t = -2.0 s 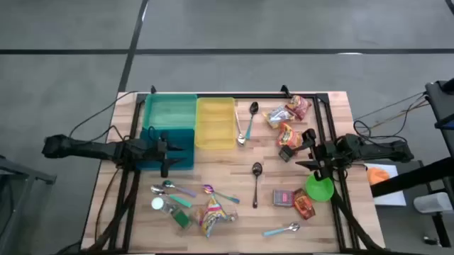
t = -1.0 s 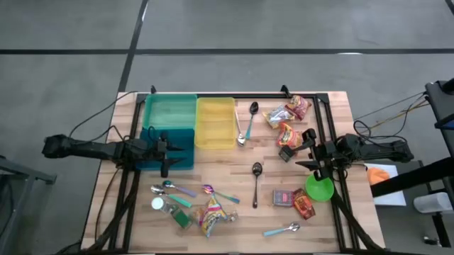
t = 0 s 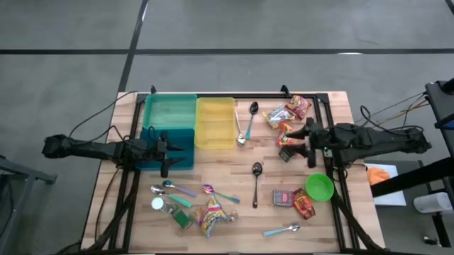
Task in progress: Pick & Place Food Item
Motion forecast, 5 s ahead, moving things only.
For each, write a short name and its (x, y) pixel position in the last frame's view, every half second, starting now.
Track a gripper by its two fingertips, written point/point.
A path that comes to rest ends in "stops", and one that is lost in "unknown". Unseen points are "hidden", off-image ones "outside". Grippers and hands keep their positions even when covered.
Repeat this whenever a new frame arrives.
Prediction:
robot's right gripper: (285, 146)/(285, 137) (284, 136)/(288, 129) (286, 136)/(290, 128) (289, 131)/(293, 125) (287, 139)/(292, 134) (297, 141)/(304, 140) (298, 140)/(305, 140) (296, 144)/(304, 144) (295, 137)/(307, 137) (287, 134)/(299, 129) (282, 132)/(293, 124)

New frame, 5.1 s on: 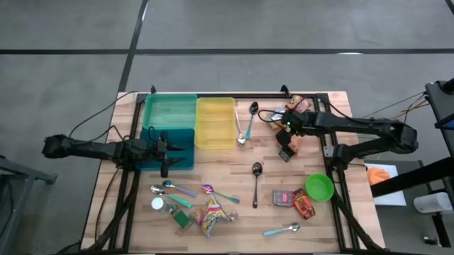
orange-red snack bag: (289, 137) (289, 137) (291, 137) (292, 137) (292, 137) (290, 136) (283, 133) (265, 131) (249, 129) (238, 128) (230, 128)
robot's right gripper: (282, 132)/(292, 124) (280, 132)/(290, 123) (279, 134)/(289, 125) (280, 132)/(287, 126) (283, 130)/(285, 128) (283, 129)/(283, 129) (277, 125)/(277, 125) (263, 124)/(263, 124) (250, 118)/(250, 118) (237, 116)/(237, 116) (225, 119)/(225, 119)

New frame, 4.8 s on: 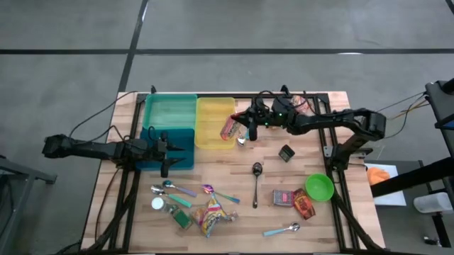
orange-red snack bag: (231, 127) (228, 130) (225, 132) (223, 134) (222, 132) (220, 132) stops
robot's right gripper: (231, 117)/(231, 117) (220, 123)/(220, 123) (221, 127)/(221, 127) (221, 128)/(222, 127) (221, 128)/(222, 124) (220, 121)/(222, 116) (220, 120)/(221, 116) (236, 123)/(237, 118) (260, 119)/(264, 115) stops

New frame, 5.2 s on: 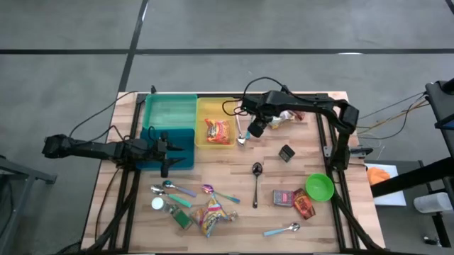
silver and yellow snack bag: (279, 118) (279, 118) (279, 118) (279, 118) (280, 118) (280, 118) (281, 118) (281, 117) (278, 116) (262, 117) (247, 119)
robot's right gripper: (261, 124)/(265, 119) (261, 119)/(266, 113) (262, 122)/(268, 113) (263, 120)/(268, 110) (264, 120)/(269, 111) (265, 122)/(271, 113) (267, 119)/(269, 116) (267, 117)/(268, 117) (266, 114)/(266, 114) (265, 111)/(265, 111) (245, 113)/(245, 113)

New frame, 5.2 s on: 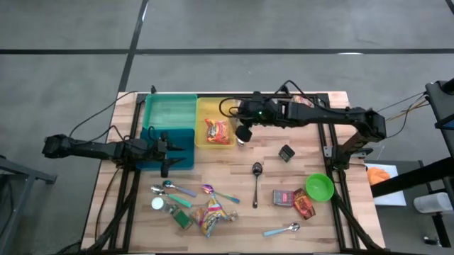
silver and yellow snack bag: (240, 119) (227, 114) (228, 114) (225, 113) (225, 112) (226, 111) (226, 107) stops
robot's right gripper: (235, 115)/(235, 114) (229, 109)/(229, 108) (228, 110)/(228, 109) (223, 107)/(223, 107) (223, 110)/(225, 107) (220, 110)/(225, 102) (215, 108)/(220, 100) (216, 113)/(221, 104) (239, 118)/(244, 110) (270, 114)/(279, 108) (285, 116)/(294, 111)

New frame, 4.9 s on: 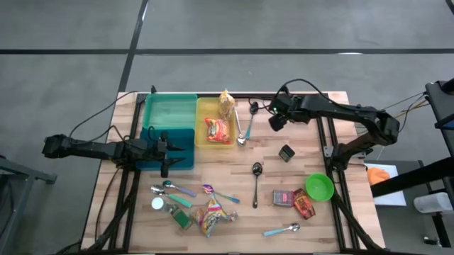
robot's right gripper: (283, 116)/(291, 111) (293, 117)/(303, 113) (297, 117)/(307, 114) (296, 117)/(306, 115) (295, 117)/(305, 116) (296, 119)/(305, 118) (294, 116)/(303, 115) (297, 116)/(300, 116) (298, 116)/(299, 116) (295, 118)/(296, 118) (287, 117)/(288, 116)

